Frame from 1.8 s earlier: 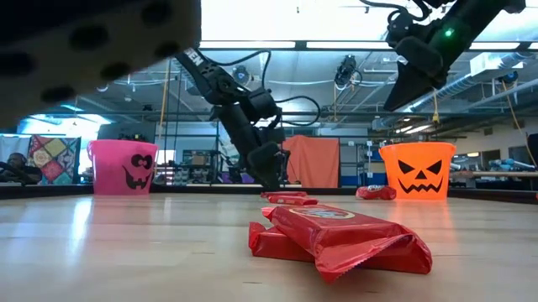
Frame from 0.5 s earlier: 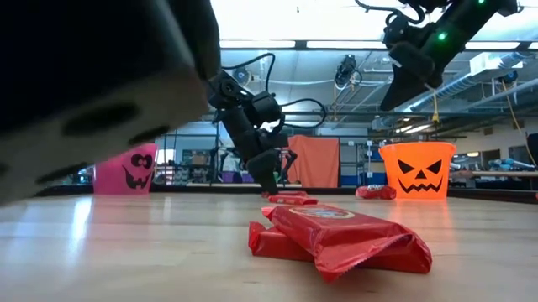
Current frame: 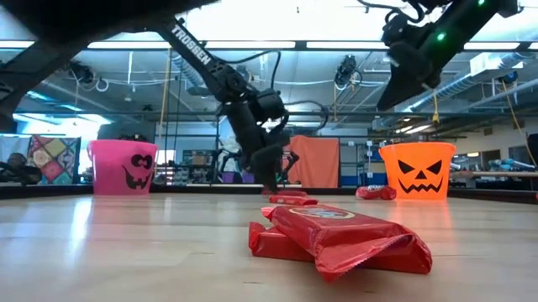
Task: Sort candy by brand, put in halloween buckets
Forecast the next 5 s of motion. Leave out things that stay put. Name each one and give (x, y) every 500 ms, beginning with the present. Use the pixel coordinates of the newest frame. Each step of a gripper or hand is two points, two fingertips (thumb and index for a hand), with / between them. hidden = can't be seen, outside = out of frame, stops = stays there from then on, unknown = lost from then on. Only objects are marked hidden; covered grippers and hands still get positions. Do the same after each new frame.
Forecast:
red KitKat bar: (277, 192) (315, 161) (339, 139) (338, 132) (305, 180) (297, 193) (298, 193) (300, 194) (302, 195) (310, 190) (332, 171)
robot's left gripper: (272, 192)/(275, 193) (313, 163)/(315, 157) (332, 143)/(335, 135) (333, 141)/(335, 131) (333, 140)/(336, 131) (302, 166)/(304, 159) (295, 198)/(304, 193) (302, 199)/(317, 188) (298, 198)/(310, 199) (303, 194)/(307, 195) (321, 180)/(326, 174)
robot's right gripper: (379, 109)/(383, 109) (374, 141)/(372, 135) (359, 135)/(355, 127) (353, 129)/(349, 119) (354, 130)/(349, 118) (358, 147)/(356, 142) (357, 152)/(357, 149) (360, 155)/(361, 152) (363, 156)/(363, 154) (361, 155)/(361, 152) (361, 144)/(355, 137)

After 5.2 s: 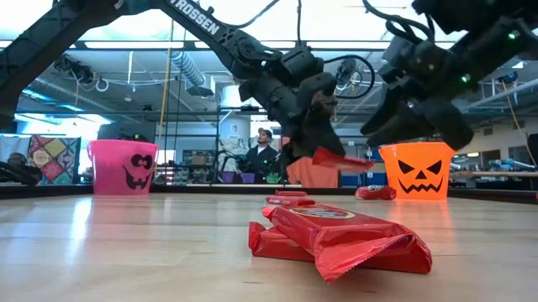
red KitKat bar: (343, 161) (360, 130) (361, 126) (372, 109) (407, 113) hidden hidden hidden hidden hidden hidden
human hand: outside outside outside outside outside outside outside (147, 13)/(42, 38) (191, 46)/(82, 61) (192, 45)/(94, 63) (180, 33)/(96, 58)
robot's left gripper: (337, 165)/(343, 156) (362, 132)/(365, 119) (357, 138)/(362, 124) (302, 161)/(308, 155) (284, 168)/(290, 167) (291, 164)/(292, 166) (286, 166)/(286, 171) (280, 181)/(278, 187) (287, 175)/(285, 180) (288, 192)/(284, 195) (278, 199)/(277, 200)
robot's right gripper: (368, 145)/(362, 134) (370, 141)/(365, 128) (369, 138)/(368, 135) (377, 119)/(378, 118) (407, 120)/(410, 118) (410, 130)/(420, 127) (393, 117)/(404, 120) (388, 112)/(398, 117) stops

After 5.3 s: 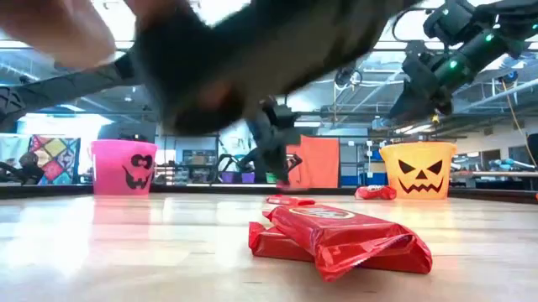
red KitKat bar: (293, 185) (327, 153) (345, 139) (358, 124) (371, 108) (399, 115) hidden hidden hidden hidden hidden
red KitKat bar: (376, 193) (376, 193) (376, 193) (376, 193) (376, 193) (376, 193) (376, 193) (376, 193) (378, 193) (381, 193) (379, 177)
robot's left gripper: (286, 187)/(286, 186) (317, 153)/(316, 148) (336, 141)/(335, 133) (348, 128)/(346, 118) (346, 143)/(346, 133) (353, 148)/(355, 142) (368, 152)/(372, 147) (368, 170)/(375, 170) (364, 182)/(376, 183) (374, 188)/(380, 192) (376, 200)/(380, 201)
robot's right gripper: (388, 117)/(396, 123) (368, 126)/(366, 119) (361, 144)/(354, 129) (350, 140)/(349, 135) (365, 111)/(367, 110) (401, 114)/(404, 113) (412, 137)/(423, 136) (395, 121)/(411, 126) (393, 115)/(405, 121) (392, 105)/(404, 111) (397, 98)/(406, 103)

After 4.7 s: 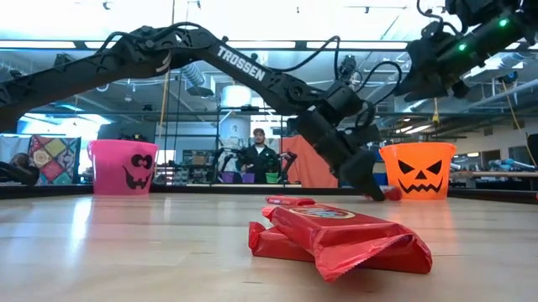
red KitKat bar: (382, 193) (377, 167) (375, 143) (382, 133) (385, 128) (384, 121) hidden hidden hidden hidden hidden
robot's left gripper: (374, 200)/(380, 204) (370, 194)/(373, 194) (371, 138)/(371, 134) (381, 129)/(381, 125) (364, 138)/(365, 131) (340, 111)/(339, 100) (331, 76)/(331, 67) (294, 68)/(295, 60) (285, 139)/(284, 131) (293, 183)/(286, 183) (300, 191)/(284, 199)
robot's right gripper: (393, 95)/(404, 101) (403, 113)/(410, 117) (401, 130)/(396, 134) (389, 134)/(383, 133) (388, 139)/(387, 139) (389, 124)/(390, 124) (411, 127)/(413, 127) (413, 140)/(423, 137) (398, 115)/(404, 119) (394, 109)/(397, 116) (393, 129)/(396, 134)

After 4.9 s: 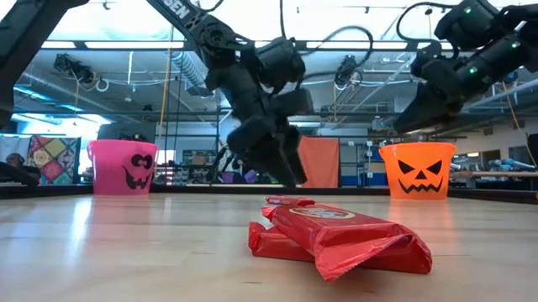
red KitKat bar: (290, 200) (289, 201) (281, 200) (318, 164) (343, 138) (350, 129) (357, 123) (377, 105) (409, 106) (423, 136) hidden
robot's left gripper: (303, 180)/(293, 186) (290, 201)/(277, 209) (275, 203)/(273, 202) (307, 179)/(306, 175) (342, 141)/(342, 129) (347, 133)/(347, 120) (359, 118)/(359, 105) (341, 79)/(342, 66) (264, 97)/(264, 85) (240, 117)/(243, 111) (202, 136)/(203, 128)
robot's right gripper: (394, 126)/(397, 132) (390, 126)/(393, 133) (379, 122)/(383, 130) (377, 133)/(371, 136) (381, 142)/(367, 125) (360, 134)/(351, 121) (355, 126)/(354, 122) (372, 101)/(375, 99) (410, 104)/(414, 103) (414, 124)/(420, 123) (370, 97)/(374, 102)

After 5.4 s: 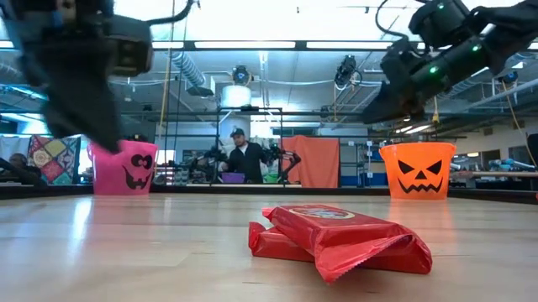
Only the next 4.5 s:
red KitKat bar: hidden hidden hidden hidden hidden hidden hidden (87, 120) (226, 68) (279, 64)
robot's left gripper: (122, 148)/(123, 134) outside outside outside outside outside outside (103, 142)/(109, 134) (250, 80)/(261, 59) (284, 90)/(294, 70)
robot's right gripper: (360, 118)/(363, 121) (319, 92)/(321, 97) (325, 107)/(325, 112) (329, 98)/(329, 103) (332, 104)/(331, 108) (336, 106)/(334, 110) (336, 106)/(334, 110) (316, 84)/(306, 90) (308, 71)/(297, 55) (323, 93)/(302, 56)

